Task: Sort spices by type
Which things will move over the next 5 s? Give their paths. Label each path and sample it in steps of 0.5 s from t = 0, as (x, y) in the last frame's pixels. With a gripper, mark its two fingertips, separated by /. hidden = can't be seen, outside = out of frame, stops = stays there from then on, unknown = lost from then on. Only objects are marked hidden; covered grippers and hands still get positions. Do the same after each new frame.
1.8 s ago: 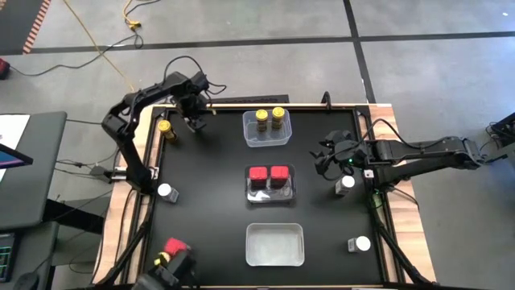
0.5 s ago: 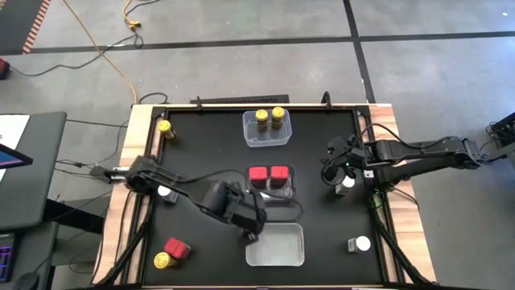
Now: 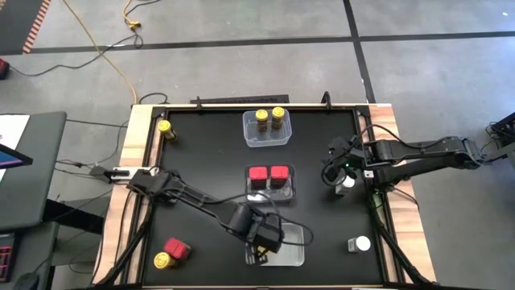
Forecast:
robot's left gripper: (255, 234)/(258, 246) (254, 234)/(254, 246) (257, 232)/(258, 243) (257, 231)/(258, 244) (260, 228)/(261, 245) (260, 228)/(261, 245) (260, 226)/(262, 244) (259, 227)/(261, 245) (247, 219)/(252, 237) (246, 214)/(251, 232) (235, 206)/(239, 223)

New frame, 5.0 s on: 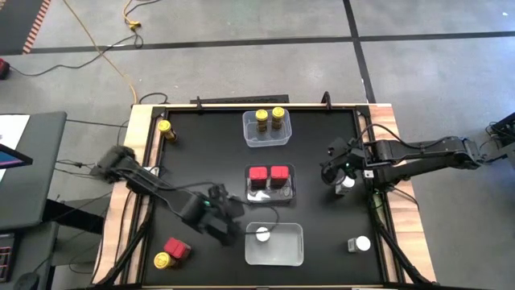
robot's left gripper: (235, 206)/(239, 223) (208, 186)/(212, 202) (201, 179)/(203, 195) (194, 191)/(197, 205) (193, 217)/(191, 232) (187, 236)/(181, 251) (186, 247)/(181, 263) (183, 245)/(177, 260) (180, 244)/(173, 259) (178, 241)/(172, 256) (178, 240)/(173, 253)

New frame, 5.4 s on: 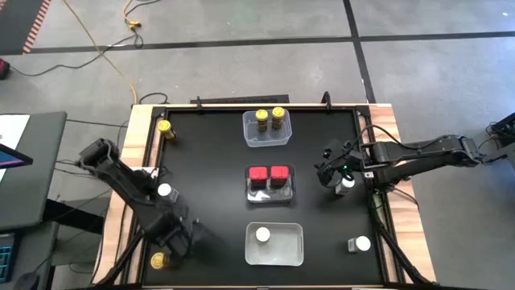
red-capped spice jar: hidden hidden (247, 184) (250, 186) (254, 189) (257, 190) stops
robot's left gripper: (183, 233)/(181, 246) (209, 197)/(212, 209) (244, 174)/(245, 187) (259, 181)/(259, 193) (261, 182)/(260, 194) (260, 186)/(260, 198) stops

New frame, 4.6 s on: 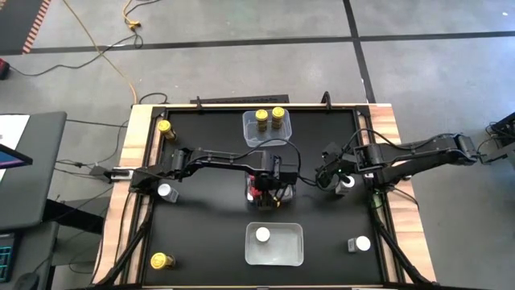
robot's left gripper: (261, 186)/(261, 200) (260, 185)/(260, 199) (257, 181)/(256, 196) (255, 181)/(252, 197) (272, 203)/(269, 219) (250, 196)/(248, 212) (233, 189)/(230, 206) (231, 191)/(228, 208) (231, 192)/(228, 209) (232, 187)/(230, 204) (229, 173)/(227, 190)
robot's right gripper: (315, 171)/(324, 161) (315, 171)/(324, 161) (314, 171)/(323, 162) (315, 170)/(322, 157) (340, 178)/(347, 166) (351, 186)/(353, 170) (349, 180)/(351, 165) (342, 179)/(346, 164) (333, 181)/(339, 168) (332, 180)/(338, 167) (339, 179)/(347, 163)

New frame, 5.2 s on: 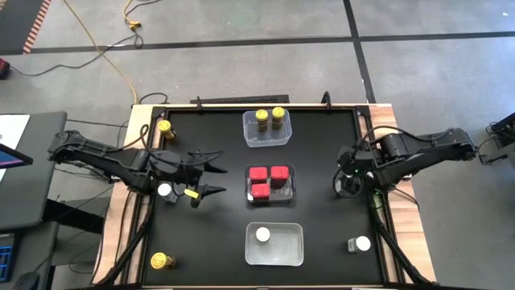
white-capped spice bottle: (344, 185) (344, 185) (344, 185) (344, 185) (343, 185) (335, 181) (329, 178) hidden hidden hidden hidden
robot's right gripper: (340, 180)/(347, 161) (350, 189)/(350, 169) (349, 192)/(350, 173) (347, 194)/(349, 176) (345, 190)/(346, 178) (341, 188)/(344, 178) (327, 188)/(329, 176) (297, 214)/(299, 201) (284, 235)/(285, 221) (286, 243)/(287, 229) (283, 245)/(284, 232)

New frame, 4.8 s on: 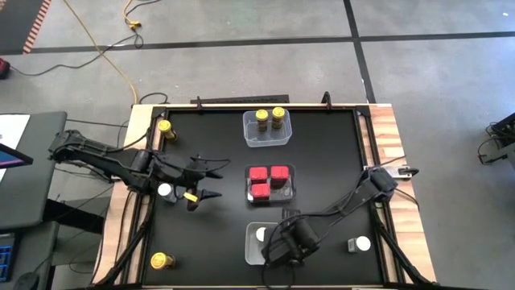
robot's right gripper: (285, 248)/(285, 234) (278, 245)/(280, 232) (278, 245)/(279, 232) (272, 247)/(273, 234) (272, 243)/(273, 230) stops

